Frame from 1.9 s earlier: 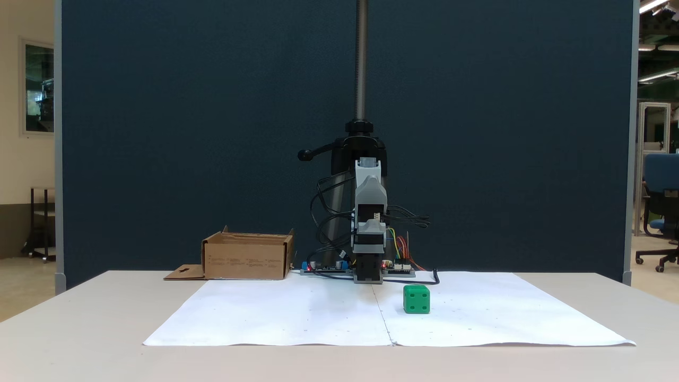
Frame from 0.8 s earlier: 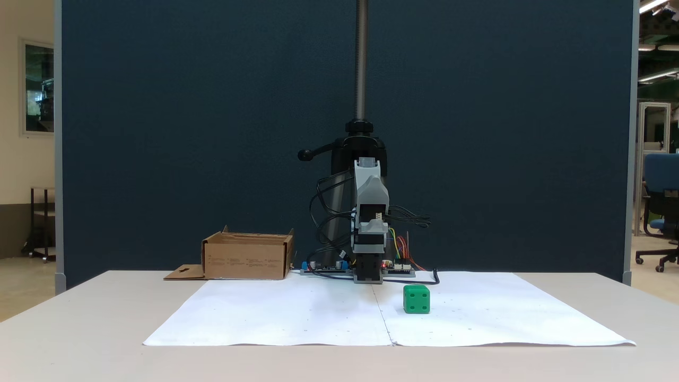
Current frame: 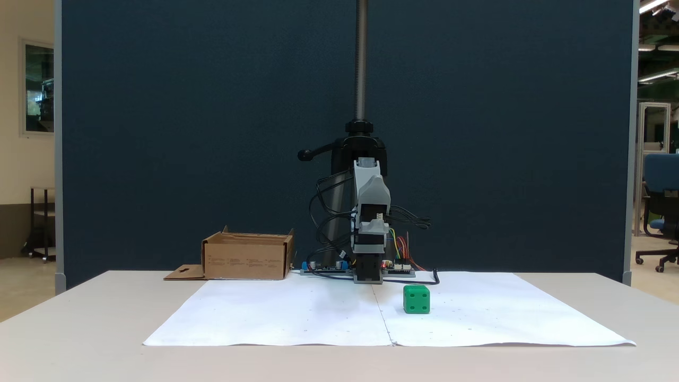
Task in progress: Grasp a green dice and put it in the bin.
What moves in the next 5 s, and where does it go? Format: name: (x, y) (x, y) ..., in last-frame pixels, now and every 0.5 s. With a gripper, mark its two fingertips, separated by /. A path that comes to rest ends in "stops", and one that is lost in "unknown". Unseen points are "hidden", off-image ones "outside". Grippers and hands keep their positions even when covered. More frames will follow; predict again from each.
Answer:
gripper: (379, 168)/(380, 201) (379, 169)/(379, 201) (381, 194)/(380, 229) (382, 216)/(379, 241) (384, 240)/(384, 249) (405, 257)/(403, 260) (411, 280)/(409, 278) (413, 294)/(411, 289) (416, 303)/(413, 296) (419, 309)/(417, 302) (422, 313)/(419, 304)

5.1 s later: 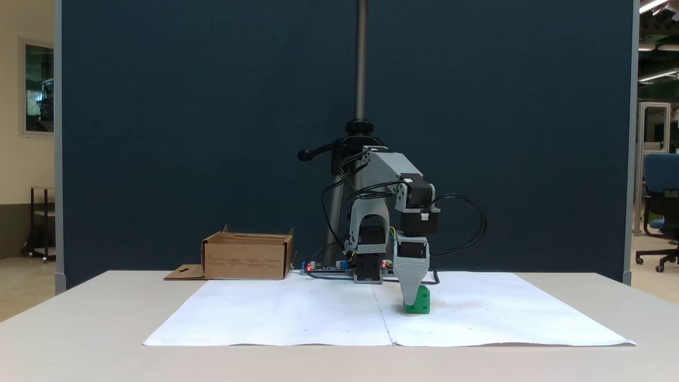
green dice: (417, 299) (417, 299) (415, 299) (414, 298) (376, 283) (296, 247) (234, 226) hidden hidden hidden hidden
gripper: (423, 313)/(420, 304) (427, 317)/(423, 307) (427, 320)/(424, 312) (424, 319)/(422, 314) (385, 304)/(390, 303) (262, 241)/(278, 250) (190, 212)/(204, 222) (211, 215)/(224, 221) (220, 217)/(233, 223) (206, 213)/(231, 224) (202, 169)/(225, 192)

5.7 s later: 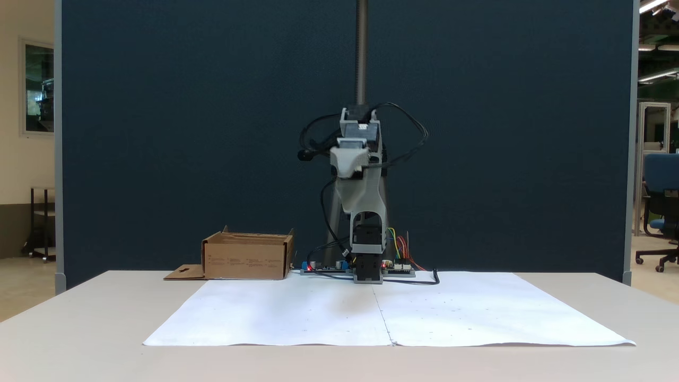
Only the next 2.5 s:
gripper: (343, 165)/(347, 195) (381, 212)/(378, 239) (376, 260)/(374, 284) (376, 238)/(374, 270) (376, 203)/(375, 239) (376, 190)/(375, 226)

